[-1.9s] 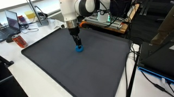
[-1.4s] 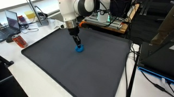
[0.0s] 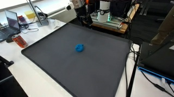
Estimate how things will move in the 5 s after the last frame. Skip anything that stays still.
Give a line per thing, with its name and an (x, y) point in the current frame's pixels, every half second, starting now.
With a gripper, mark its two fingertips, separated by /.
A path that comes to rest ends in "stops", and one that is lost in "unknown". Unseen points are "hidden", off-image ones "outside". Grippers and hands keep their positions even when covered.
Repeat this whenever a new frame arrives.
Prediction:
gripper: (84, 26)/(90, 28) (86, 25)/(92, 28) (82, 28)/(88, 31) (77, 25)/(83, 30) (76, 24)/(81, 29) (75, 26)/(81, 31) (78, 35)/(83, 39) (76, 34)/(81, 37) (71, 30)/(76, 32) (71, 31)/(77, 33) (70, 33)/(75, 36)

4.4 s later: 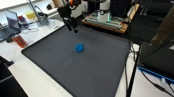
gripper: (71, 31)/(76, 33) (70, 32)/(75, 34) (70, 37)/(75, 41) (71, 37)/(77, 43) (72, 38)/(80, 45) (72, 39)/(81, 47) (73, 39)/(82, 47) (75, 41)/(85, 49) (76, 44)/(87, 50) (78, 45)/(90, 50) (82, 43)/(94, 49)

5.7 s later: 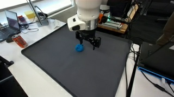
gripper: (82, 44)/(93, 49) (81, 36)/(90, 39) (83, 30)/(90, 32) (81, 22)/(85, 21) (77, 19)/(81, 17) (78, 22)/(83, 20) (81, 28)/(89, 30) (76, 29)/(84, 32) (79, 32)/(89, 36) (78, 38)/(88, 43) (78, 43)/(86, 48)

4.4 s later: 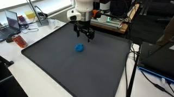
gripper: (79, 37)/(88, 42) (78, 42)/(87, 47) (79, 46)/(84, 50) (79, 47)/(83, 50) (80, 49)/(81, 50) (80, 49)/(81, 49) (77, 41)/(83, 46) (77, 34)/(86, 39) (76, 26)/(83, 30) (77, 22)/(84, 24) (76, 21)/(81, 22)

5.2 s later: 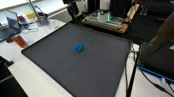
gripper: (74, 21)/(78, 21) (71, 20)/(73, 19) (70, 22)/(72, 21) (69, 25)/(70, 24) (70, 27)/(70, 26) (71, 28)/(69, 25) (68, 31)/(67, 29) (66, 34)/(65, 33) (64, 36)/(64, 38) (62, 38)/(63, 41) (63, 38)/(66, 43)

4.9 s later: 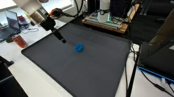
gripper: (63, 38)/(65, 42) (65, 38)/(69, 43) (66, 37)/(71, 43) (64, 40)/(71, 46) (65, 41)/(74, 48) (66, 39)/(76, 46) (70, 32)/(79, 38) (72, 30)/(81, 36) (76, 26)/(85, 31) (79, 25)/(87, 29) (78, 27)/(85, 29)

